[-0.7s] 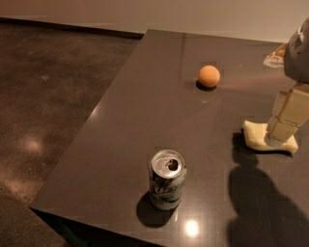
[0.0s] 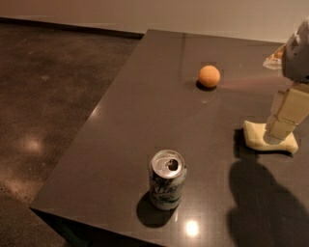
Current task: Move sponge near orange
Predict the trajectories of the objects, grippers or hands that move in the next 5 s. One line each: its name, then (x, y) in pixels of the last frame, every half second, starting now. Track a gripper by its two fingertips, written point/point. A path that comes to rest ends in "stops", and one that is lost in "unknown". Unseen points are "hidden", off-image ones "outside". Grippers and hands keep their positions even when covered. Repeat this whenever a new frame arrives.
yellow sponge: (270, 137) (270, 137) (270, 137) (270, 137) (270, 137) (267, 134) (259, 127) (251, 119) (244, 110) (240, 102) (239, 100)
robot gripper: (271, 141)/(267, 65) (273, 145)/(270, 77) (274, 150)/(273, 89) (276, 159)/(273, 99) (275, 160)/(272, 112) (271, 153)/(268, 120) (262, 141)/(260, 115) (254, 128)/(253, 110) (247, 117)/(247, 102) (242, 109)/(243, 95) (240, 106)/(242, 93)

